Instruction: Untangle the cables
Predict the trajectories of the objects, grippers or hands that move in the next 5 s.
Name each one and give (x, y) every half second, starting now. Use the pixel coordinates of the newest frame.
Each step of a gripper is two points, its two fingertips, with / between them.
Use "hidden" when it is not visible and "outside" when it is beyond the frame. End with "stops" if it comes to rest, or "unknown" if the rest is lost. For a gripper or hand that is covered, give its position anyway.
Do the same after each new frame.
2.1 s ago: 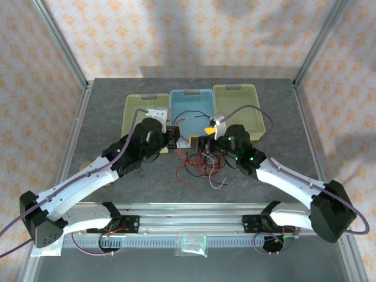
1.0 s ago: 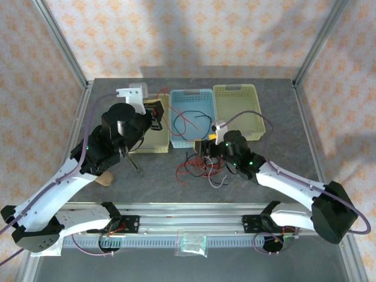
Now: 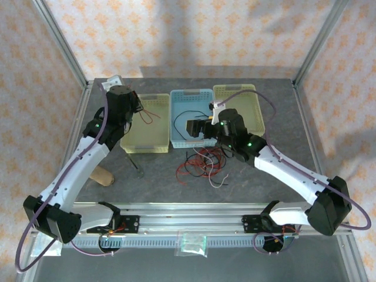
red cable: (143, 110) (146, 117) (149, 122) (148, 126) (148, 130) stops
robot's left gripper: (129, 95)/(129, 95) (130, 100)/(130, 100) (139, 106)/(139, 106) (136, 117)/(145, 111) (133, 119)/(150, 110) (157, 134)/(175, 132) (188, 160)/(202, 161) (194, 170)/(201, 170) (192, 169)/(198, 167) (196, 166)/(201, 164) (202, 163)/(207, 162)
robot's right gripper: (189, 122)/(209, 119) (191, 122)/(210, 119) (188, 126)/(207, 123) (191, 127)/(209, 125) (197, 132)/(216, 134) (209, 139)/(223, 142) (218, 161)/(228, 162) (212, 164)/(218, 164) (210, 164)/(216, 164) (210, 164)/(213, 164) (213, 158)/(213, 158)

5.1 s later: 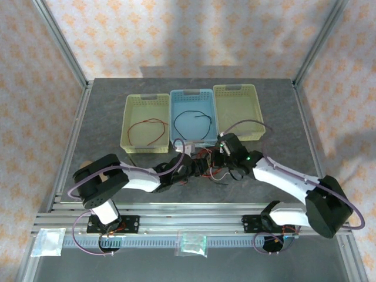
white cable: (213, 163) (217, 152) (222, 134) (227, 119) (232, 113) (237, 112) (237, 114) (235, 117) (234, 118) stops
robot's left gripper: (203, 163)/(208, 162) (209, 160)/(214, 159) (208, 162)/(213, 161) (208, 163)/(212, 163) (210, 154)/(216, 153) (197, 137)/(203, 136) (178, 132)/(186, 131) (180, 138)/(188, 137) (180, 140)/(189, 139) (183, 144)/(192, 144) (188, 160)/(199, 160)
robot's right gripper: (213, 157)/(213, 157) (214, 146)/(214, 146) (222, 128)/(222, 128) (236, 108)/(236, 108) (236, 104)/(236, 104) (242, 102)/(242, 102) (246, 102)/(246, 102) (241, 105)/(241, 105) (236, 107)/(239, 108) (239, 98)/(248, 102) (236, 133)/(243, 136)

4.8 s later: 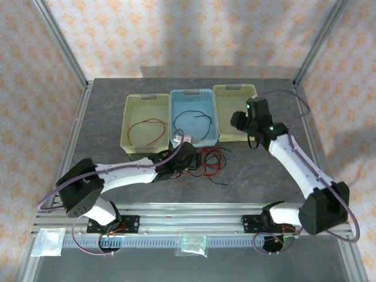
robot's right gripper: (235, 118)/(244, 121) (232, 151)/(239, 154) (226, 160)/(231, 163) (225, 161)/(228, 164) (225, 162)/(227, 163) (228, 159)/(228, 159) (231, 143)/(231, 143) (231, 134)/(231, 134) (235, 156)/(238, 156) (231, 162)/(236, 163) (232, 162)/(236, 162)

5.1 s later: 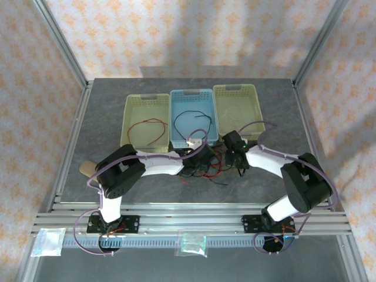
black cable: (211, 161) (211, 160) (210, 158) (209, 155) (209, 154) stops
robot's left gripper: (192, 160)/(204, 160) (192, 160)/(204, 160) (189, 160)/(204, 160) (186, 144)/(205, 144) (200, 140)/(213, 145) (207, 137)/(217, 141) (215, 137)/(216, 138) (216, 136)/(216, 136) (215, 138)/(215, 138) (215, 138)/(215, 138) (209, 145)/(219, 148)
robot's right gripper: (233, 162)/(236, 162) (235, 161)/(235, 161) (237, 148)/(237, 148) (232, 138)/(232, 138) (229, 138)/(229, 138) (227, 138)/(227, 138) (227, 138)/(227, 138) (226, 132)/(237, 132) (221, 138)/(229, 138) (223, 140)/(223, 140) (222, 138)/(222, 138)

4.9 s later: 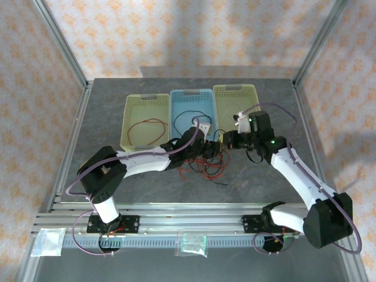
black cable: (209, 152) (213, 147) (215, 122) (224, 111) (210, 115) (197, 119) (192, 122) (194, 125) stops
robot's left gripper: (210, 142)/(219, 145) (211, 151)/(220, 154) (208, 159)/(217, 160) (204, 159)/(215, 161) (187, 136)/(200, 137) (165, 138)/(178, 136) (165, 141)/(178, 140) (165, 145)/(179, 144) (174, 147)/(184, 147) (182, 158)/(191, 158) (176, 166)/(187, 167)
robot's right gripper: (222, 138)/(222, 138) (222, 132)/(222, 132) (226, 112)/(226, 112) (235, 100)/(235, 100) (230, 98)/(230, 98) (198, 114)/(198, 114) (195, 114)/(197, 114) (198, 109)/(208, 110) (210, 112)/(218, 112) (227, 138)/(233, 140) (227, 141)/(233, 143)

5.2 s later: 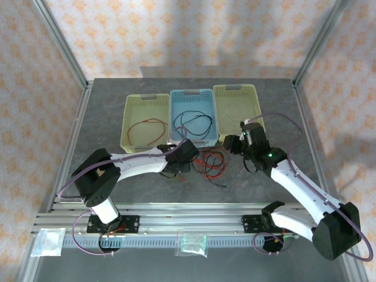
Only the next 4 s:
red cable: (209, 159) (208, 159) (207, 159) (208, 159) (209, 157) (201, 148) (194, 139) (186, 126) (184, 119)
robot's left gripper: (173, 166)/(184, 165) (172, 168)/(182, 165) (175, 168)/(183, 166) (178, 168)/(180, 167) (181, 158)/(182, 158) (179, 137)/(180, 137) (176, 128)/(176, 128) (165, 110)/(166, 110) (168, 106)/(168, 106)
robot's right gripper: (226, 141)/(232, 142) (226, 140)/(232, 142) (225, 140)/(231, 142) (225, 140)/(231, 141) (225, 137)/(235, 140) (219, 130)/(234, 126) (199, 138)/(206, 130) (197, 134)/(205, 126) (194, 134)/(201, 128)

